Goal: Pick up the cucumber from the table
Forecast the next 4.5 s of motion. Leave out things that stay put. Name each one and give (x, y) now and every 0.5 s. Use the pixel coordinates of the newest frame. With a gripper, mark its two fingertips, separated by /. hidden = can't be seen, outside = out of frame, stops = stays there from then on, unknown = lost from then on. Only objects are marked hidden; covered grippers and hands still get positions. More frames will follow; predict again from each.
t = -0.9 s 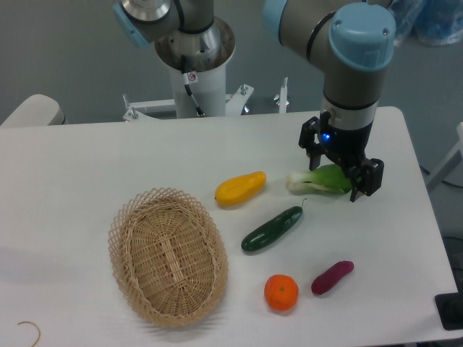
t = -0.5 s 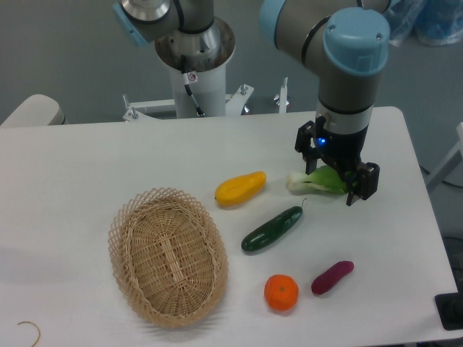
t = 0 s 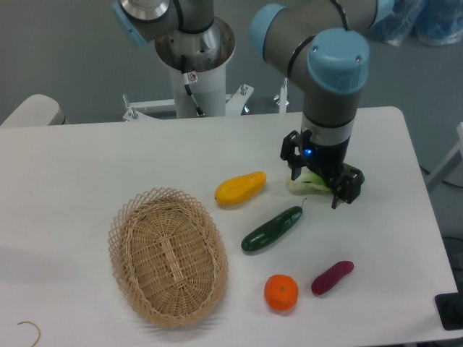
dark green cucumber: (272, 229) (272, 229) (272, 229) (272, 229) (272, 229) (273, 230) (280, 230) (297, 221) (319, 204) (339, 189)
gripper: (334, 204)/(297, 178) (319, 213)/(284, 190) (306, 228)/(277, 202) (292, 243)/(265, 218) (286, 240)/(259, 216) (281, 244)/(260, 224) (279, 240)/(269, 231) (297, 233)/(286, 223) (330, 214)/(316, 203) (346, 195)/(333, 184)

